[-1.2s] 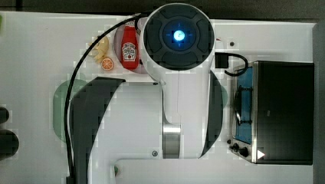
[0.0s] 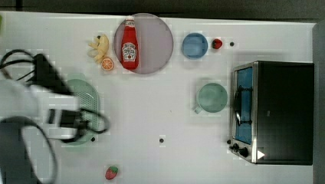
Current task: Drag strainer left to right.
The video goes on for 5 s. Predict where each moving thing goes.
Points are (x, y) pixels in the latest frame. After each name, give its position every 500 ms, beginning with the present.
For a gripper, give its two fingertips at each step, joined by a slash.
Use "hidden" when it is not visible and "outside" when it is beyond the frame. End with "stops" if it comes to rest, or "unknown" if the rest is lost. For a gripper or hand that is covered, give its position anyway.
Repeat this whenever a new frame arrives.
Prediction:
green oval strainer: (77, 111) (77, 111) (77, 111) (77, 111) (77, 111) (80, 110) (94, 110) (117, 107) (137, 105) (151, 108) (166, 110)
gripper: (79, 123)/(57, 93) (42, 130)/(31, 102) (53, 127)/(50, 103) (77, 120)/(77, 99) (90, 117)/(92, 97) (90, 116)/(91, 95) (110, 122)/(111, 102) (133, 114)/(134, 93) (156, 118)/(156, 98) (170, 117)/(169, 96) (187, 119)/(185, 99)

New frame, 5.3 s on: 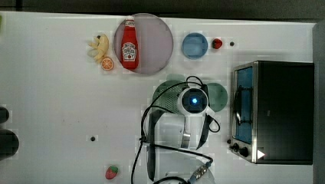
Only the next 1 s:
gripper: (187, 118)/(185, 98) (170, 114)/(160, 92) (162, 121)/(140, 98)

